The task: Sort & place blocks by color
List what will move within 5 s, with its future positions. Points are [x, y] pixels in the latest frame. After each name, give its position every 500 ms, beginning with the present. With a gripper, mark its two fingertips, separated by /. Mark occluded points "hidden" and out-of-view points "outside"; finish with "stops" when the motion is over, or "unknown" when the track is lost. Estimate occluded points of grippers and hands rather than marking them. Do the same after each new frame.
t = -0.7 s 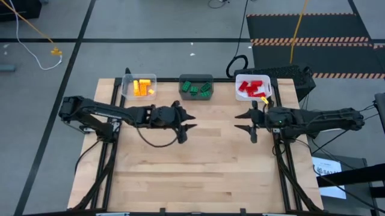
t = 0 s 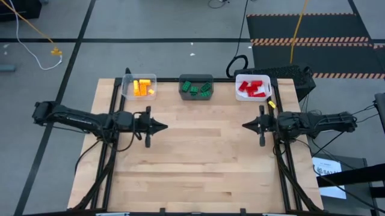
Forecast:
robot's left gripper: [169, 127]/[169, 127] [161, 129]/[161, 129] [158, 133]/[158, 133] [155, 132]/[155, 132] [152, 131]/[152, 131] stops

